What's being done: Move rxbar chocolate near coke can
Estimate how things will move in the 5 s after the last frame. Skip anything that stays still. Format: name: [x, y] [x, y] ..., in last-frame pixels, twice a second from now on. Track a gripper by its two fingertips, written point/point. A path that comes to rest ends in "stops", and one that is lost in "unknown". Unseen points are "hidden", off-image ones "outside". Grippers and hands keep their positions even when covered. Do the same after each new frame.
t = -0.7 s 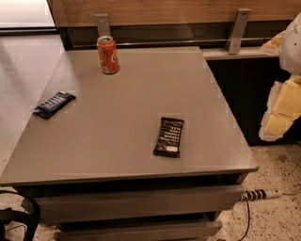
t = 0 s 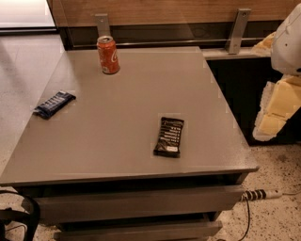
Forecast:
gripper with yellow fingers: [260, 137]/[254, 50] [238, 142]/[232, 63] [216, 147]/[210, 75] [196, 151]/[192, 86] [185, 153]/[184, 93] [177, 155]/[178, 99] [172, 159]/[177, 105] [165, 164]/[172, 110] [161, 168]/[167, 113] [158, 166]/[163, 117] [156, 156]/[159, 121]

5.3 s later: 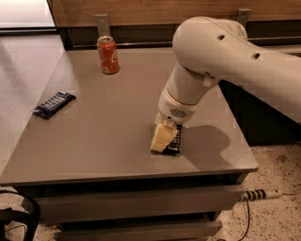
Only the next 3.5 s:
black chocolate rxbar: [169, 136] [171, 135] [173, 134] [176, 118] [175, 92] [172, 81] [174, 91] [174, 91]
gripper with yellow fingers: [156, 149]/[159, 131] [158, 149]/[160, 132] [159, 146]/[161, 130] [161, 130]/[163, 116] [161, 103]/[162, 91] [154, 68]/[155, 60] [153, 64]/[154, 57] [153, 64]/[154, 57]

